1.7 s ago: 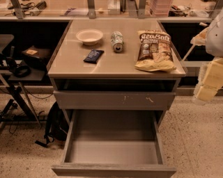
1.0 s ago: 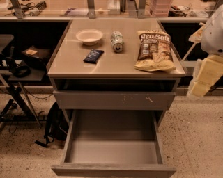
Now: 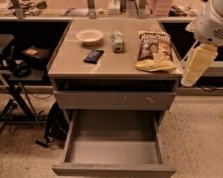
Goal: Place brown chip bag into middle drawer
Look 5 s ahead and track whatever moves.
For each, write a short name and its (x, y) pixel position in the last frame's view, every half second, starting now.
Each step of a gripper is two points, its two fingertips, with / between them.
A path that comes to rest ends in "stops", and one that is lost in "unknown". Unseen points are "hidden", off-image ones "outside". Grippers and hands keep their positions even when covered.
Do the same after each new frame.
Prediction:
brown chip bag: (155, 51) (155, 51) (155, 51) (155, 51) (155, 52) (156, 52) (156, 52) (155, 52) (156, 51) (161, 51) (187, 40)
robot gripper with yellow fingers: (186, 84)/(187, 29) (181, 68)/(188, 25) (176, 59)/(187, 28) (158, 54)/(170, 31) (152, 56)/(164, 34) (152, 60)/(163, 39) (151, 61)/(162, 41) (150, 61)/(160, 45) (150, 60)/(156, 52) (155, 59)/(160, 52) (181, 49)/(186, 42)

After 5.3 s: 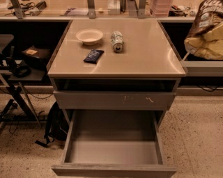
brown chip bag: (208, 31) (215, 20) (213, 24) (206, 47) (203, 90) (201, 102) (187, 117) (149, 137) (128, 147) (126, 144) (132, 139)
robot gripper with yellow fingers: (200, 41)/(206, 34) (207, 32)/(211, 25) (206, 35)/(210, 27) (199, 58)/(204, 51) (198, 105)/(202, 97) (196, 117)/(201, 109) (183, 129)/(187, 120) (145, 147)/(149, 139) (125, 156)/(128, 148) (123, 153)/(127, 145) (130, 147)/(133, 140)

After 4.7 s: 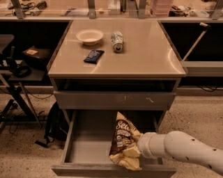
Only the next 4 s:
brown chip bag: (126, 143) (136, 137) (145, 131) (144, 134) (140, 135) (136, 135) stops
robot gripper with yellow fingers: (123, 152)/(126, 144) (133, 145)/(136, 137) (143, 138)/(145, 131) (142, 140)/(145, 134) (137, 141)/(140, 135) (133, 142)/(136, 135) (133, 142)/(136, 135) (130, 146)/(139, 130) (128, 149)/(142, 127)

